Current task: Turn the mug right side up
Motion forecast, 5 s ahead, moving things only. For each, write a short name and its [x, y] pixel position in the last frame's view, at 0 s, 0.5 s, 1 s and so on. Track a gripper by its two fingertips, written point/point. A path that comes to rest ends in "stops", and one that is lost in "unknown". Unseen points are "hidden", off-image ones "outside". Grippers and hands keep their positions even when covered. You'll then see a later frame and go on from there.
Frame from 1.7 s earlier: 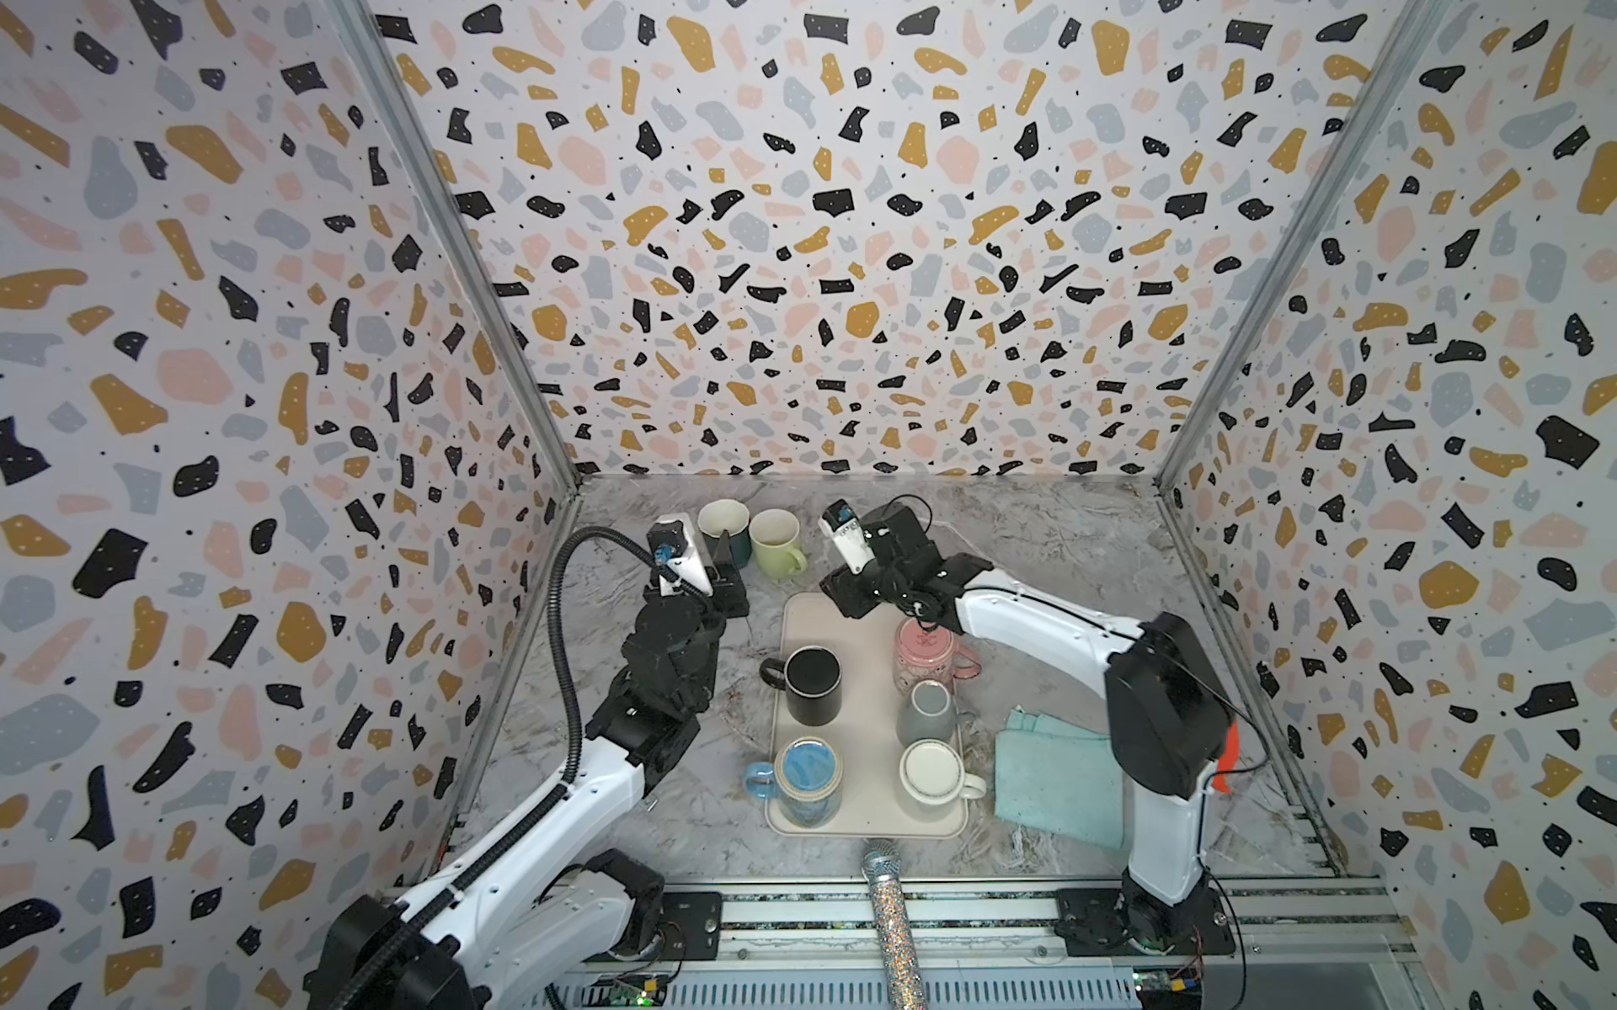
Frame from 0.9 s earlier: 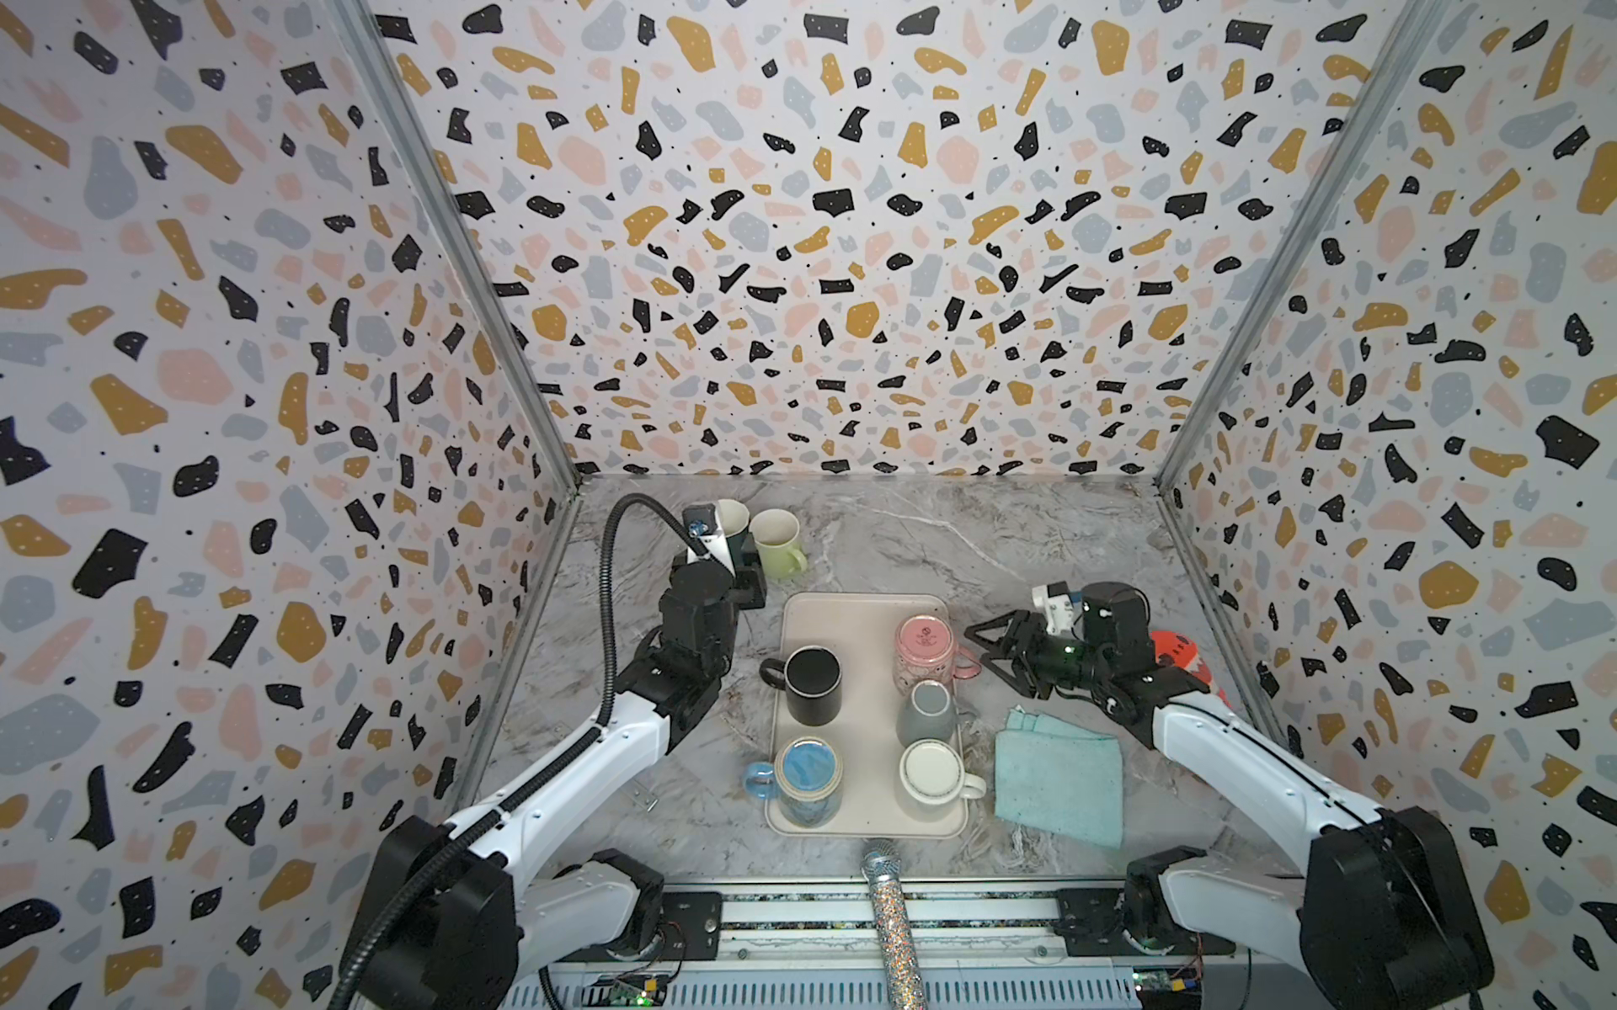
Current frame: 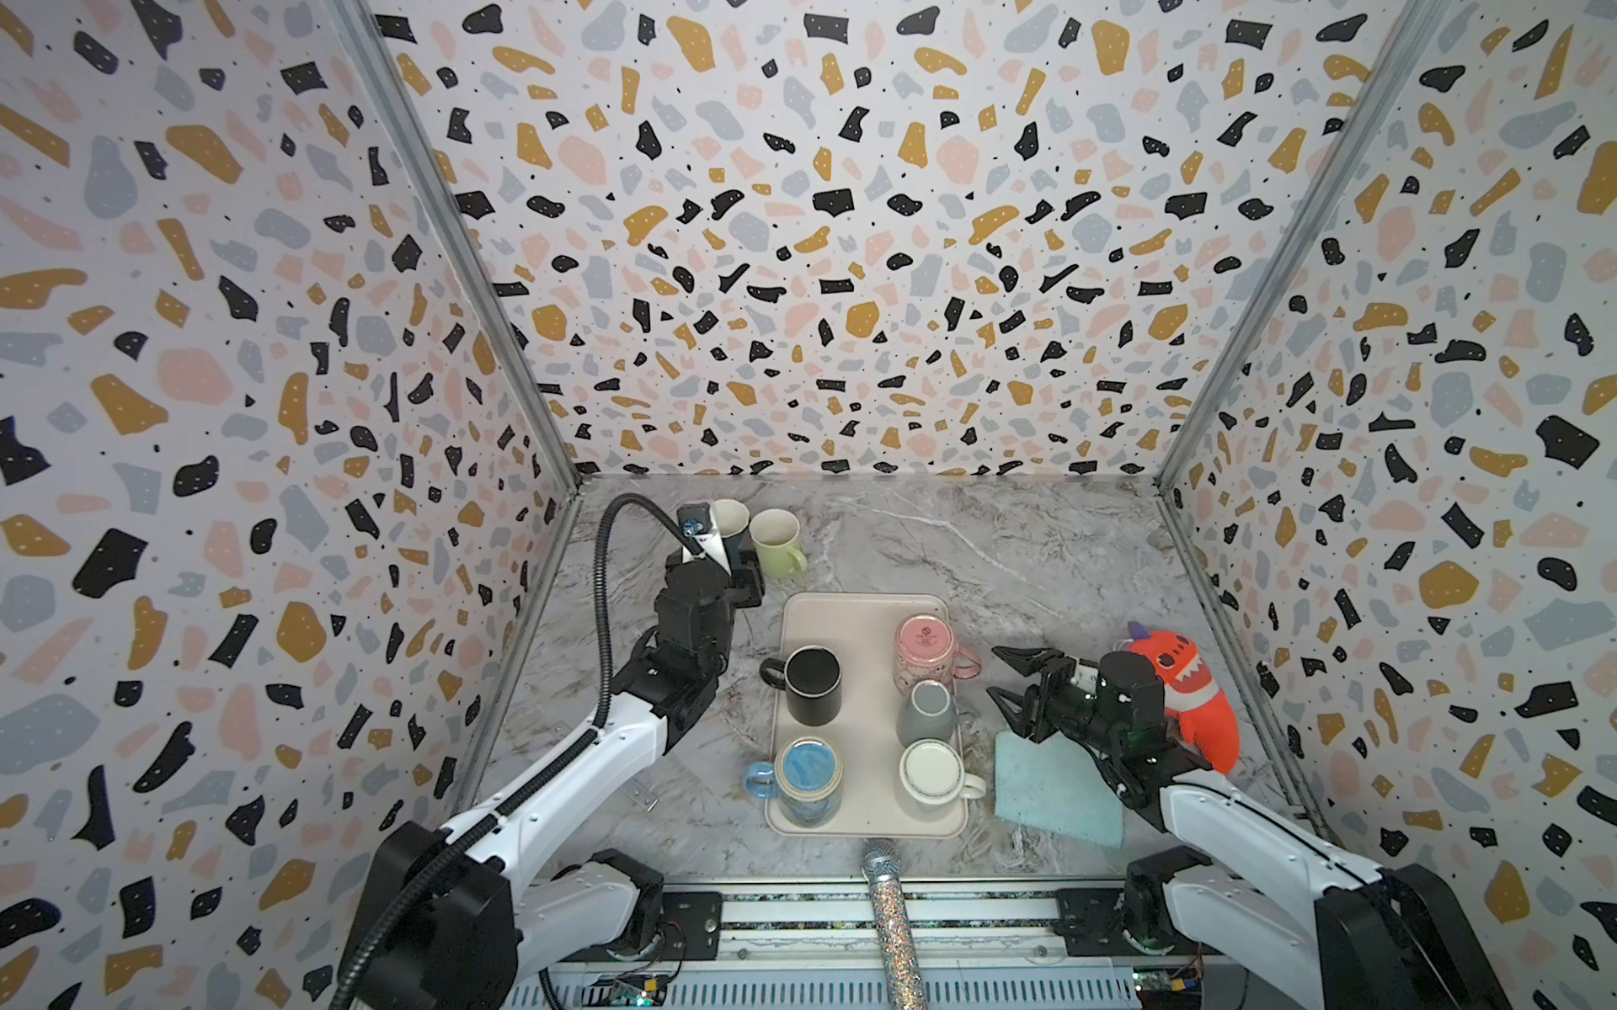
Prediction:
pink mug: [927, 654] [927, 654] [927, 654] [927, 654] [927, 654] [924, 652] [919, 645] [915, 635] [910, 624] [916, 598] [932, 578]
robot's right gripper: [995, 651]/[989, 688] [982, 648]/[974, 688] [975, 640]/[965, 677] [971, 641]/[961, 675] [968, 635]/[958, 667] [962, 637]/[955, 659] [945, 626]/[941, 634] [929, 599]/[927, 603] [929, 578]/[928, 581] [920, 545]/[920, 547] [914, 529]/[917, 529]

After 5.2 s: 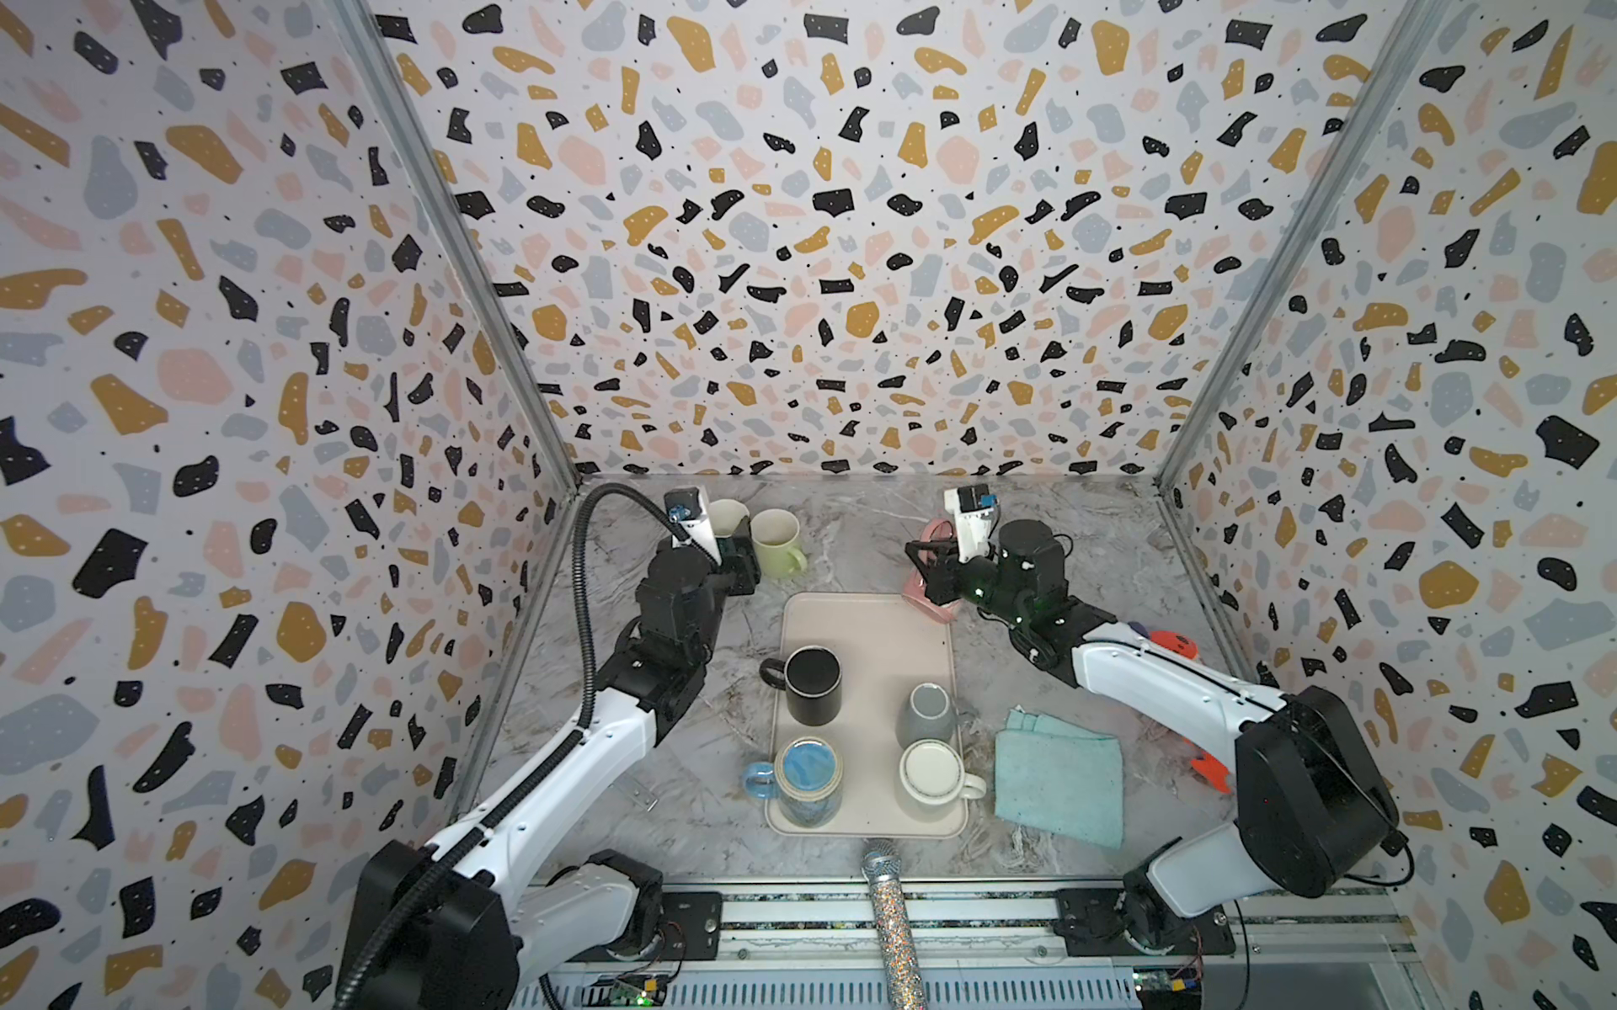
pink mug: [940, 573] [940, 565] [940, 558] [937, 554] [930, 557] [922, 561] [922, 560] [922, 559] [923, 558] [926, 554] [918, 545]
robot's left gripper: [696, 524]/[744, 521] [723, 484]/[771, 490] [790, 464]/[831, 491] [834, 519]/[860, 564] [853, 559]/[868, 609] [868, 567]/[881, 610] [873, 566]/[884, 602] [877, 568]/[886, 592] [886, 574]/[889, 583] [889, 570]/[892, 578] [885, 557]/[890, 564]
robot's right gripper: [906, 546]/[909, 545] [879, 586]/[882, 582] [883, 582]/[886, 578] [887, 569]/[890, 566] [878, 575]/[880, 572] [872, 578]/[875, 575] [871, 577]/[874, 574] [870, 578]/[872, 575] [872, 577]/[875, 574] [877, 576]/[881, 571] [883, 581]/[895, 567]

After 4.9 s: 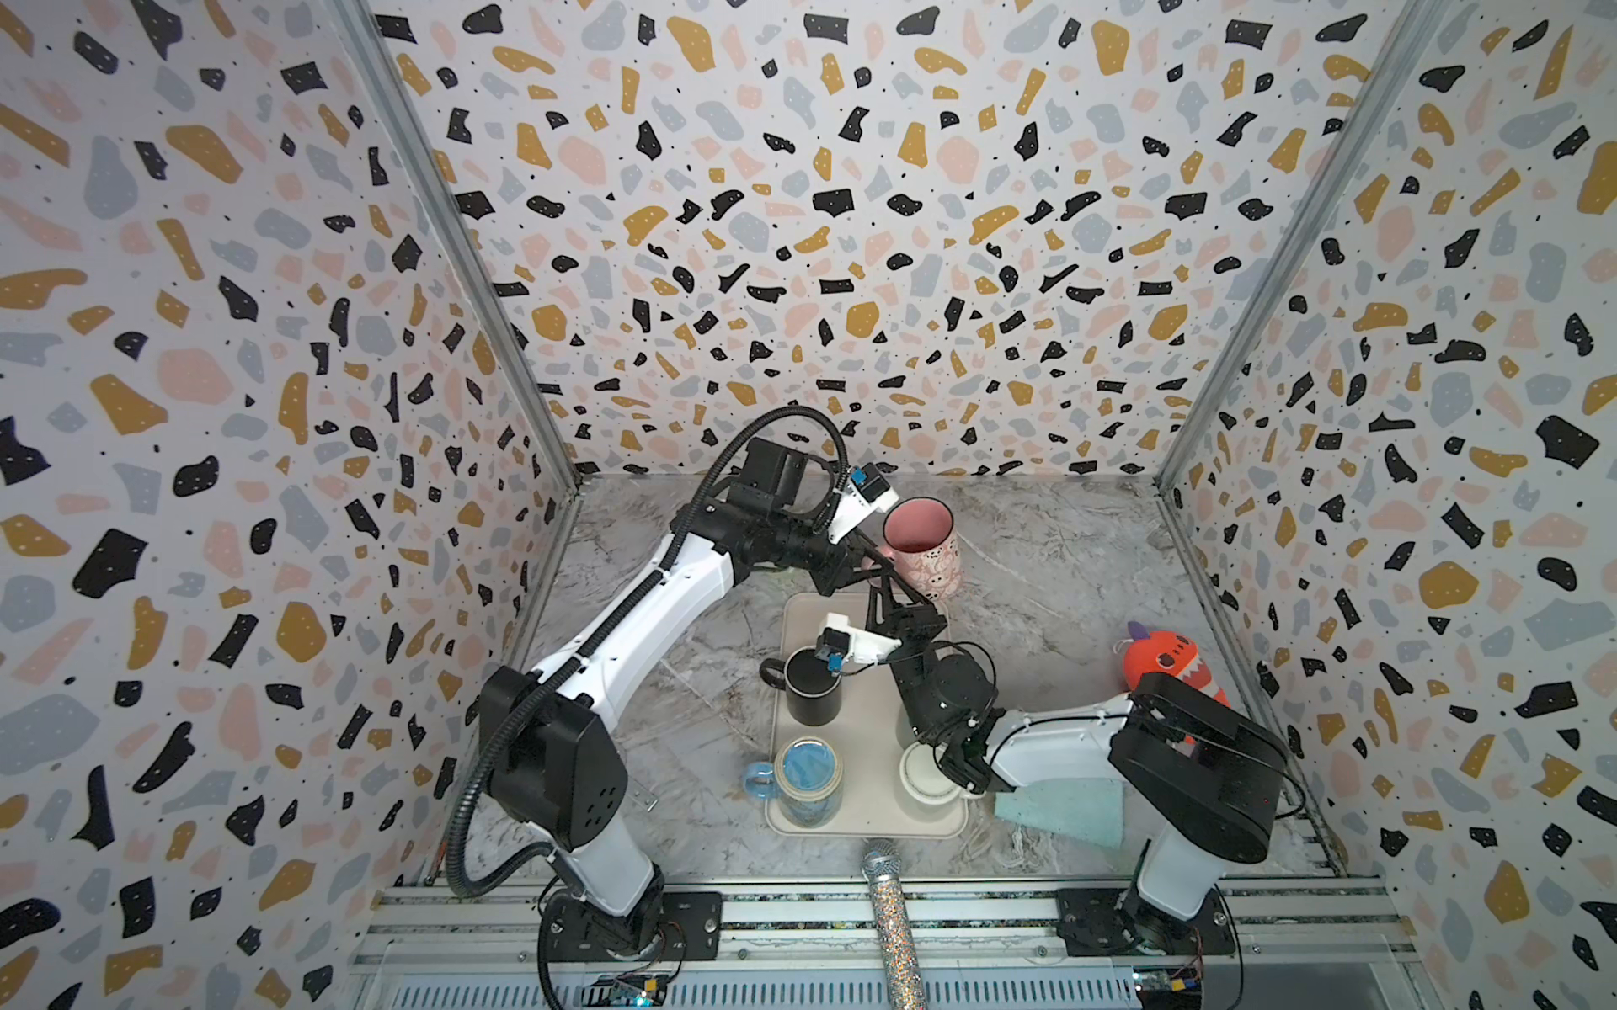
pink mug: [922, 548] [900, 533] [880, 528] [860, 524] [843, 522] stops
robot's left gripper: [886, 560]/[890, 568] [875, 548]/[881, 554] [857, 528]/[865, 532] [842, 536]/[850, 538] [832, 537]/[840, 538] [831, 545]/[840, 546] [831, 548]/[840, 549] [832, 550]/[841, 551] [828, 550]/[845, 553] [823, 549]/[843, 553] [788, 561]/[813, 566]
robot's right gripper: [878, 580]/[889, 566] [921, 561]/[940, 549] [969, 555]/[998, 543] [971, 568]/[1001, 556] [973, 571]/[1003, 559] [972, 571]/[1003, 559] [970, 572]/[1001, 560] stops

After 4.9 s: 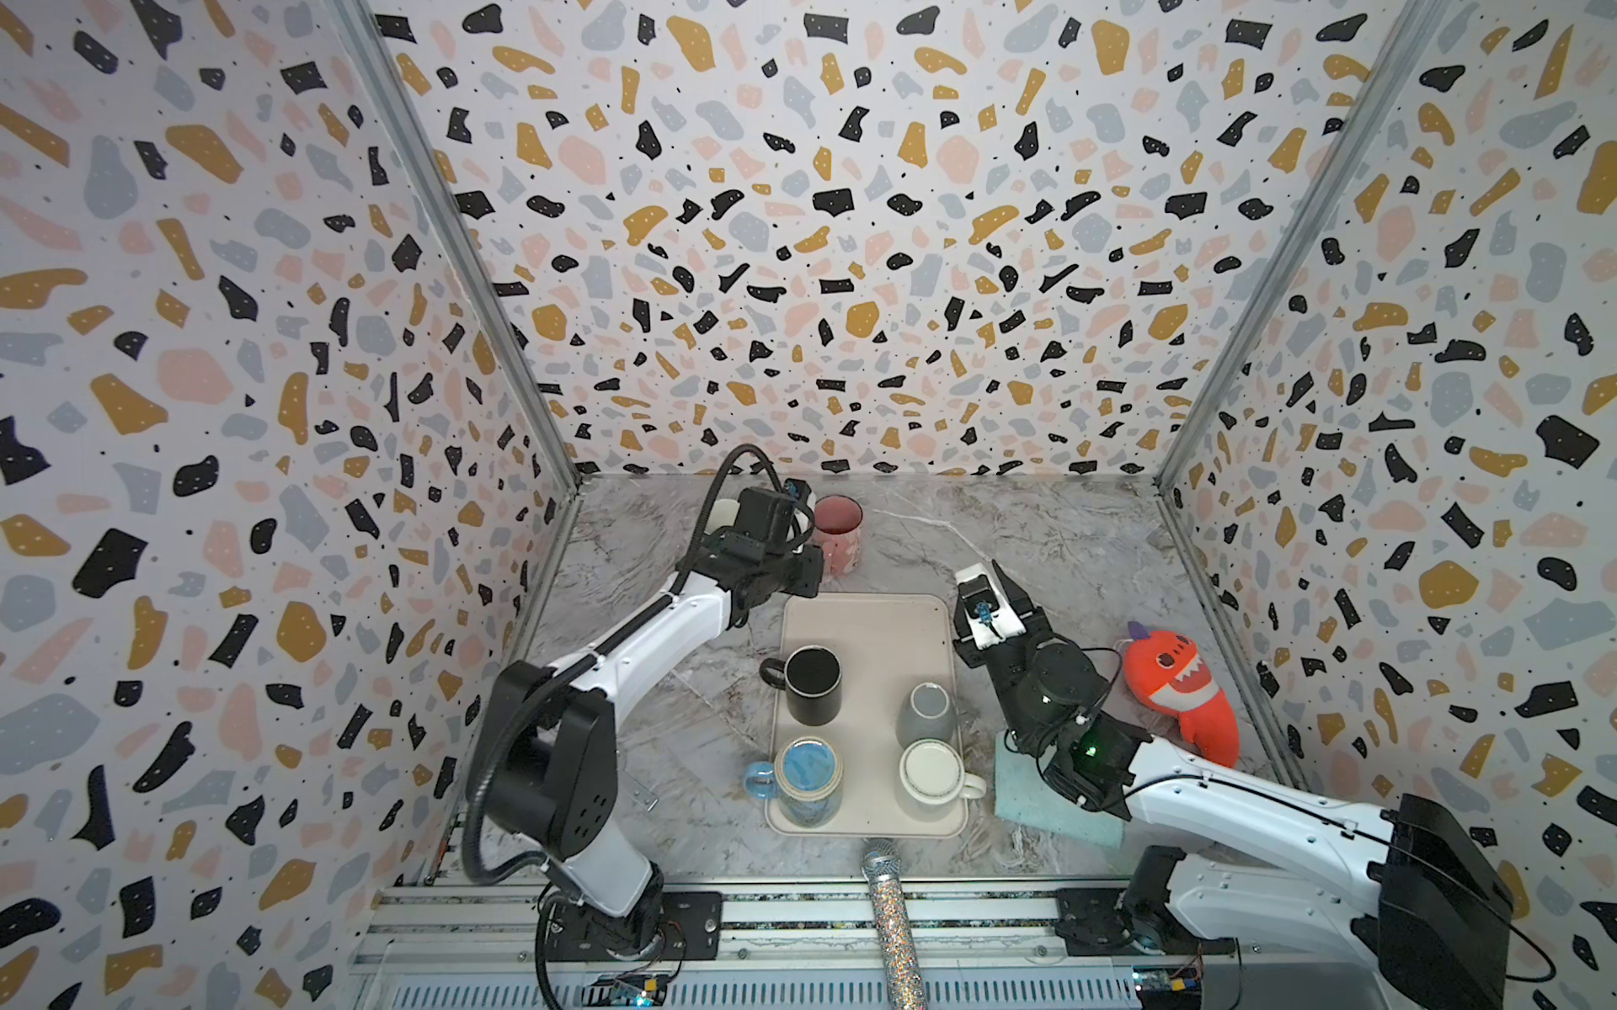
black mug: [811, 684] [811, 684] [811, 684] [811, 684] [811, 684] [811, 684] [811, 684] [811, 684] [811, 682] [804, 661] [790, 617]
robot's left gripper: [802, 560]/[824, 565] [754, 600]/[779, 594] [756, 662]/[765, 638] [757, 686]/[756, 659] [762, 680]/[758, 654] [763, 677]/[760, 652] [778, 669]/[775, 646] [782, 670]/[780, 653] [786, 663]/[785, 654] [794, 618]/[793, 610] [793, 570]/[793, 565]

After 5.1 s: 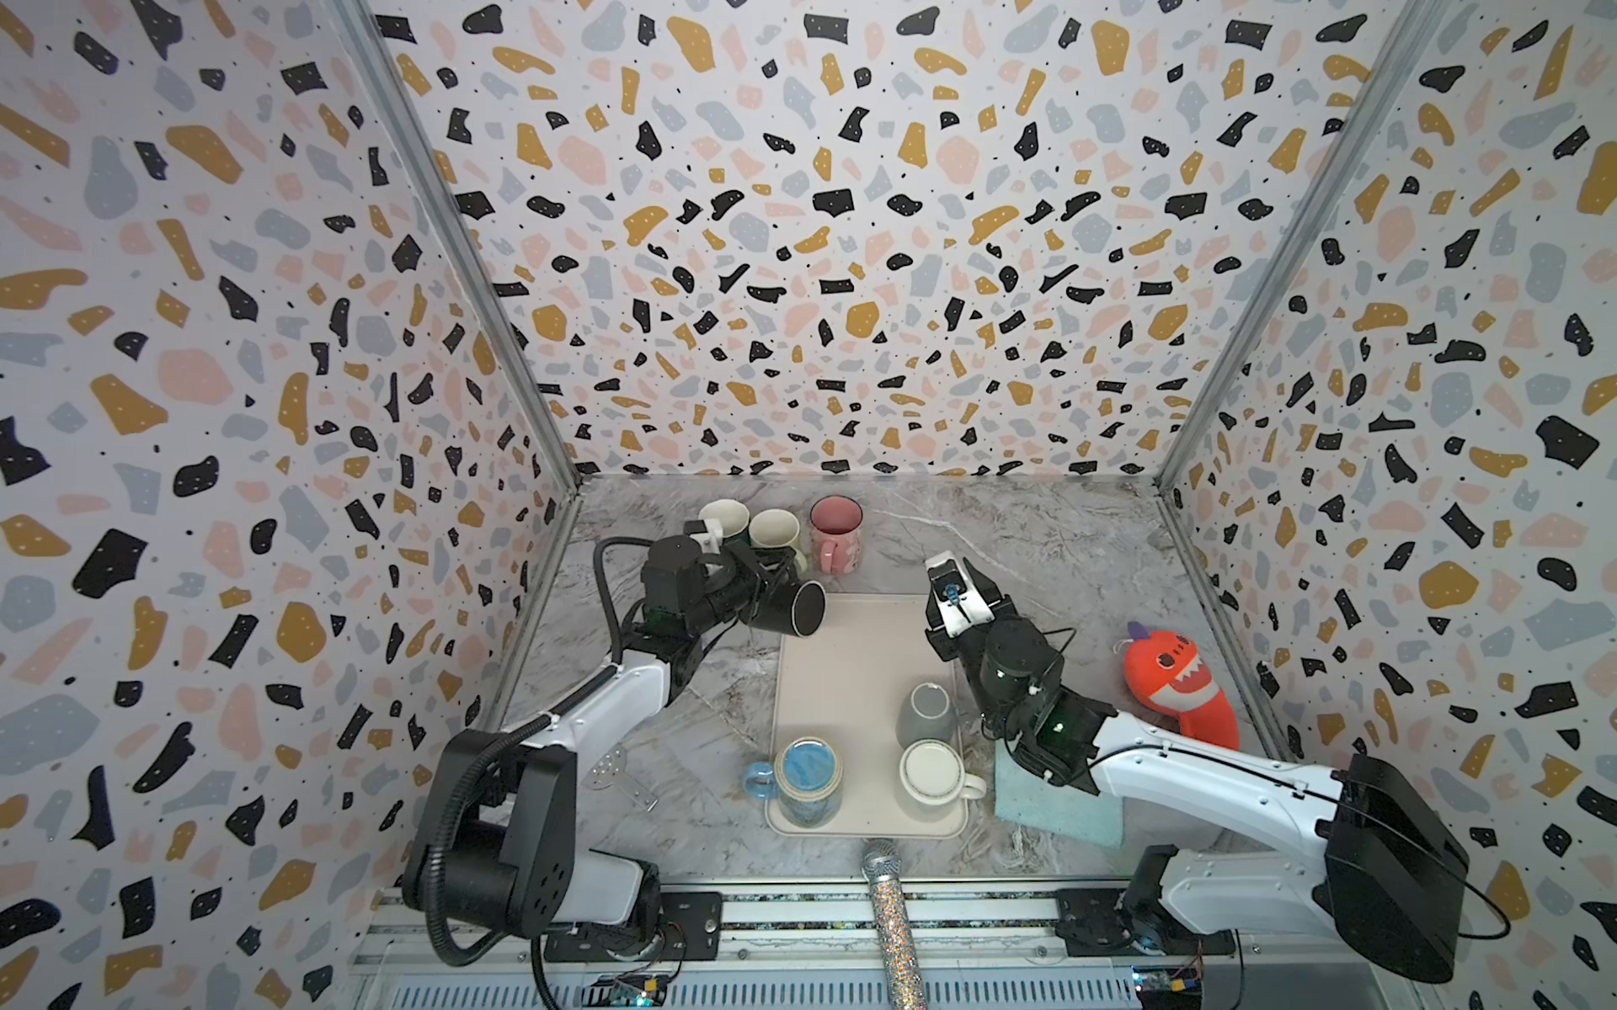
black mug: [786, 603] [787, 589] [788, 574] [788, 563] [792, 571] [798, 580] [803, 583] stops
robot's left gripper: [792, 557]/[794, 553] [824, 557]/[828, 557] [851, 575]/[856, 577] [850, 575]/[855, 579] [848, 586]/[852, 589] [849, 596]/[853, 600] [857, 602]/[860, 605] stops
robot's right gripper: [935, 575]/[965, 562] [936, 578]/[965, 564] [924, 533]/[960, 514] [887, 573]/[922, 540] [886, 564]/[917, 526] [865, 588]/[884, 549] [858, 601]/[872, 563] [852, 608]/[863, 577] [843, 610]/[852, 585] [842, 610]/[850, 588] [842, 603]/[845, 596]

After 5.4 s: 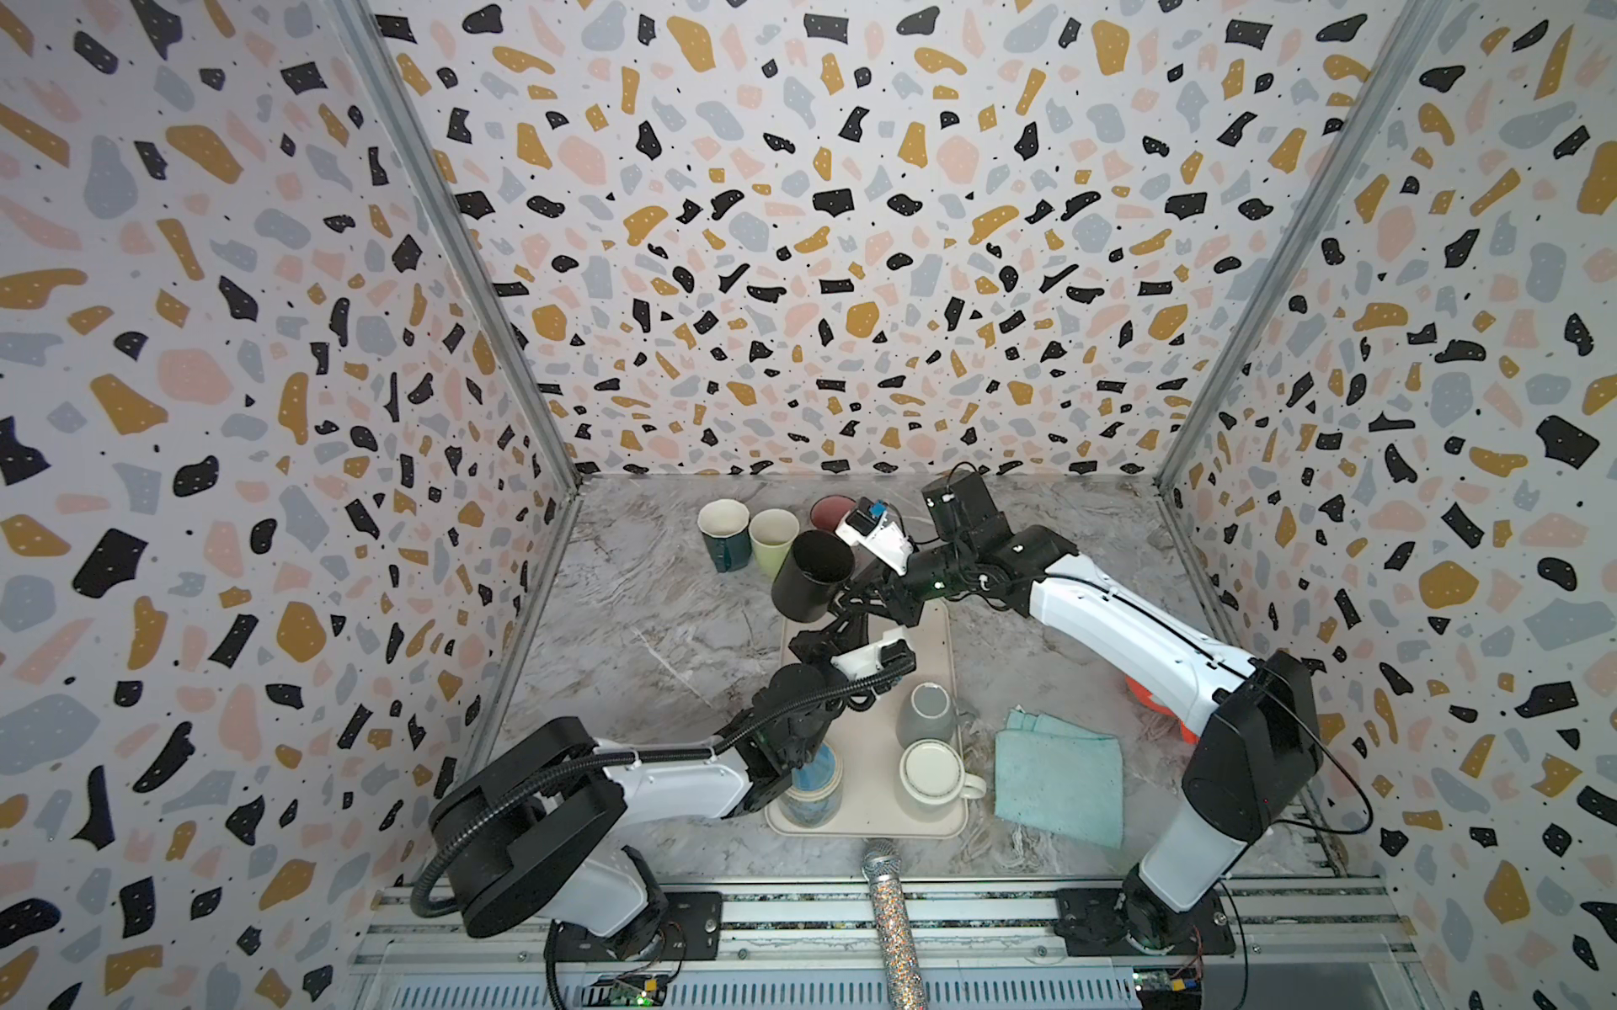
black mug: [814, 576] [851, 560] [889, 544] [910, 523] [905, 527] [900, 538] stops
robot's left gripper: [861, 607]/[864, 611] [853, 601]/[865, 616] [832, 562]/[852, 575] [751, 509]/[782, 515] [731, 516]/[757, 514] [741, 521]/[765, 518] stops
robot's right gripper: [842, 601]/[846, 594] [848, 597]/[852, 590] [897, 574]/[904, 569] [917, 548]/[925, 544] [909, 553]/[917, 550] [902, 556]/[910, 553] [899, 561]/[907, 559] [898, 562]/[908, 559] [894, 563]/[916, 557] [944, 567]/[969, 566] [971, 644]/[983, 667]

